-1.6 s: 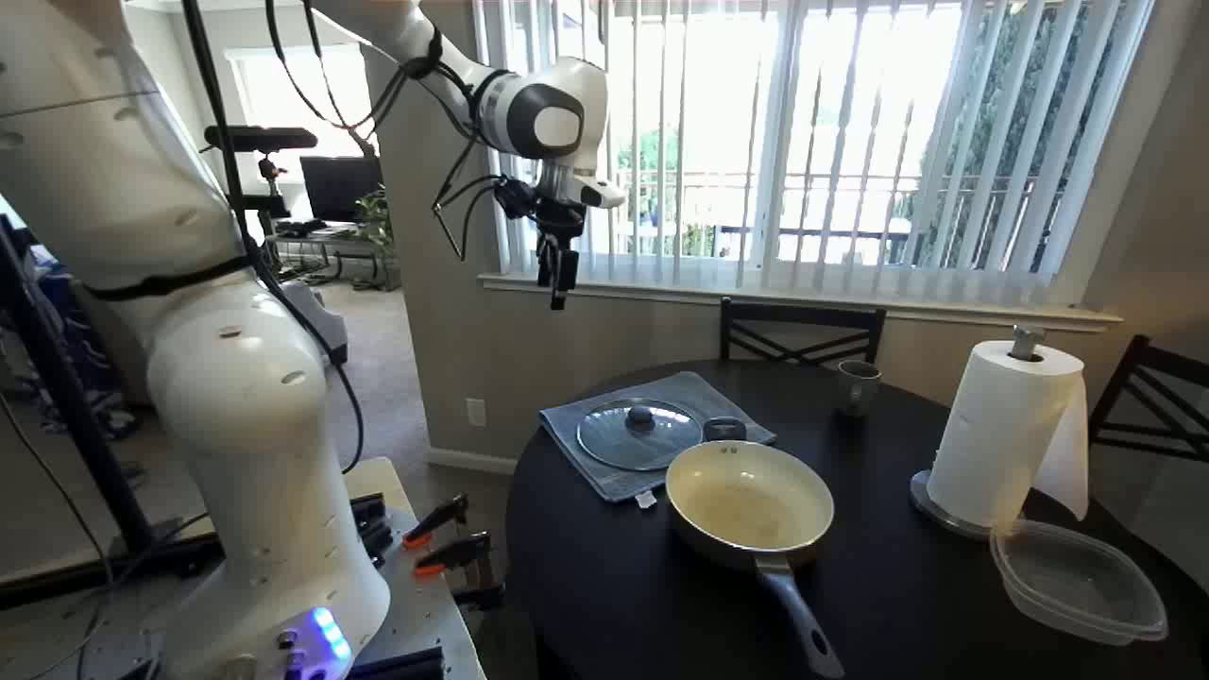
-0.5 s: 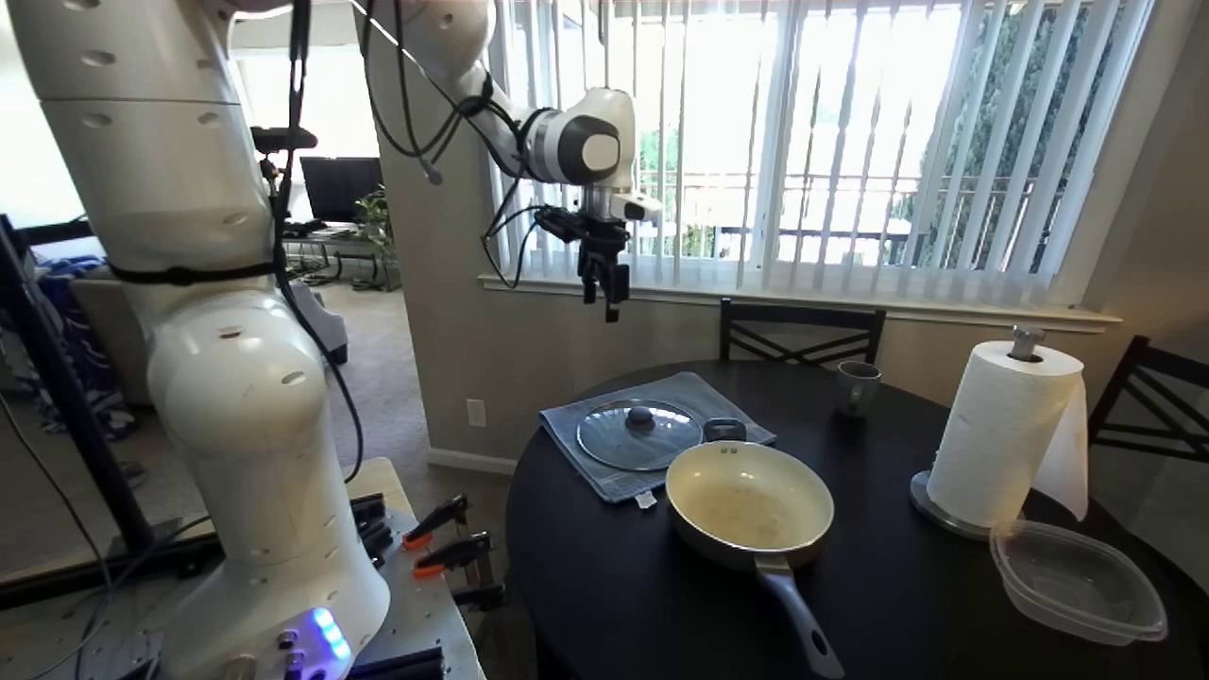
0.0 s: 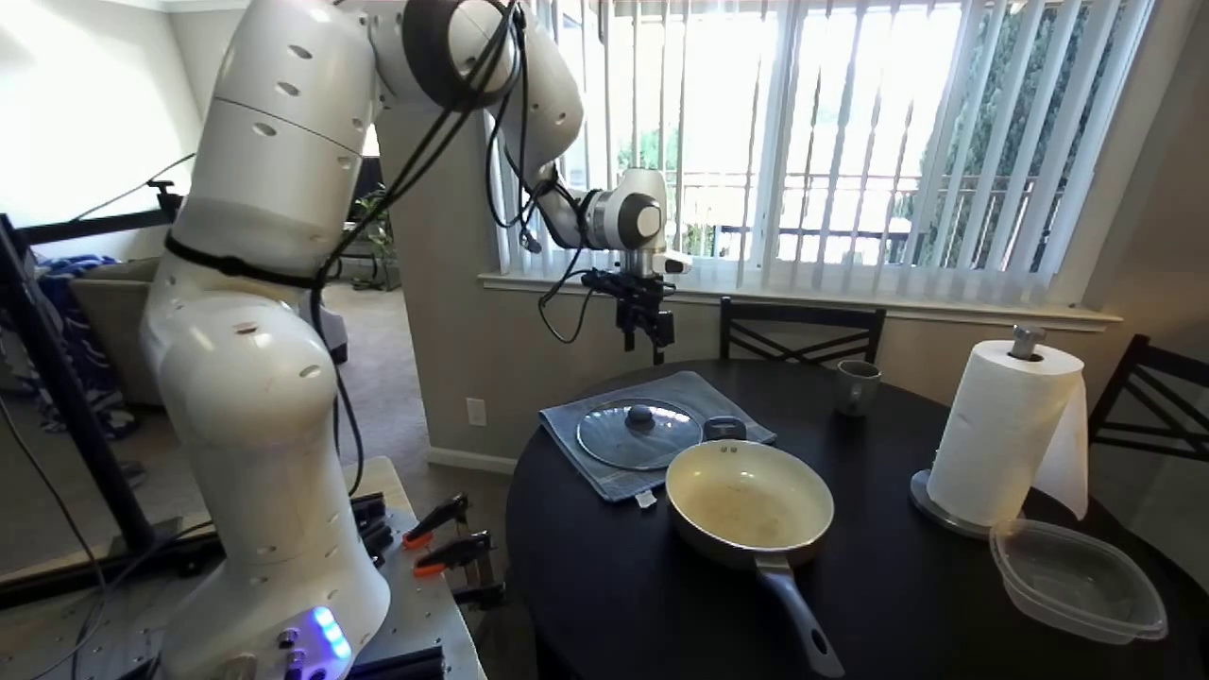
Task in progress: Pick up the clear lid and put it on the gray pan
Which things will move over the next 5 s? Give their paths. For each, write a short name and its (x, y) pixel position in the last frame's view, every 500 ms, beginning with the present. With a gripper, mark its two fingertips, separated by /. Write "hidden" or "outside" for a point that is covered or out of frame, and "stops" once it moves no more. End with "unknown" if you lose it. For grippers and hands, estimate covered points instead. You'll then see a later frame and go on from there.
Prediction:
gripper: (657, 364)/(631, 352) (645, 380)/(619, 371) (639, 392)/(614, 379) (647, 409)/(623, 391) (649, 424)/(626, 405) (648, 425)/(625, 407) (654, 424)/(632, 406) (663, 425)/(640, 406) (662, 428)/(639, 409) stops

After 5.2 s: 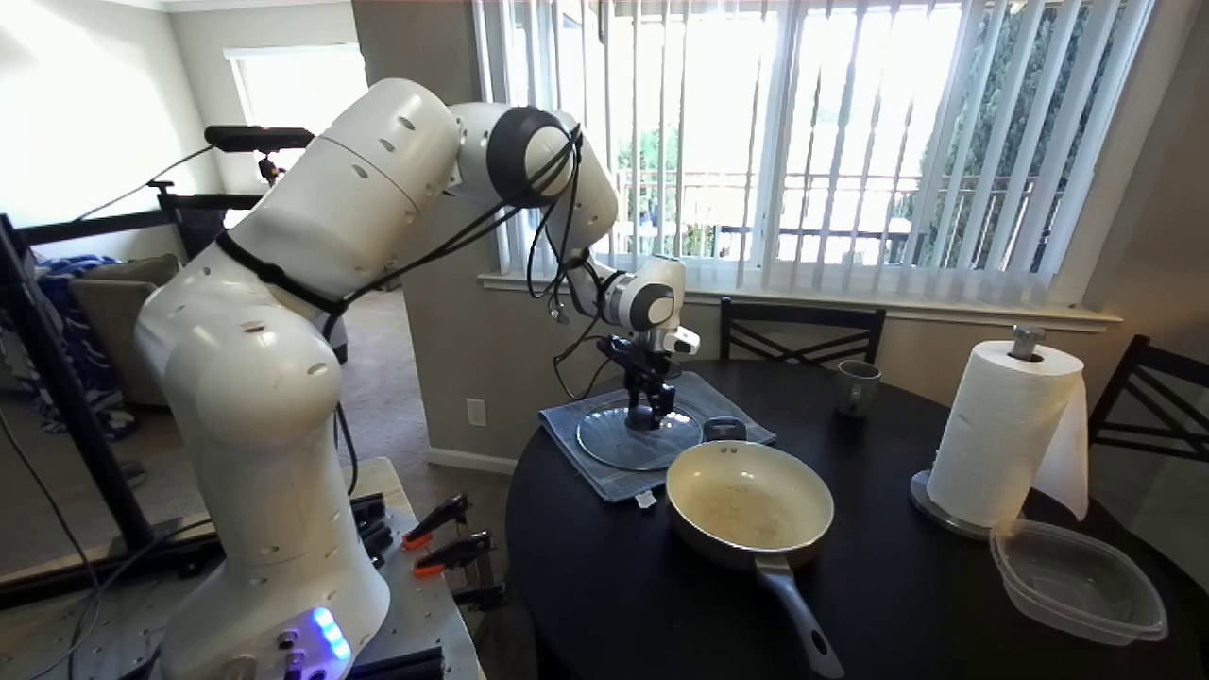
clear glass lid: (638, 434) (638, 434) (638, 434) (631, 422) (646, 407) (667, 403) (692, 428) (713, 445) (729, 469) (749, 481) (760, 482)
gripper: (654, 429)/(634, 413) (650, 427)/(636, 415) (650, 427)/(636, 415) (644, 415)/(630, 404) (647, 391)/(634, 381) (678, 391)/(668, 377) (700, 420)/(693, 403) (726, 433)/(722, 414) (734, 464)/(732, 445) (759, 478)/(757, 458) (766, 473)/(763, 453)

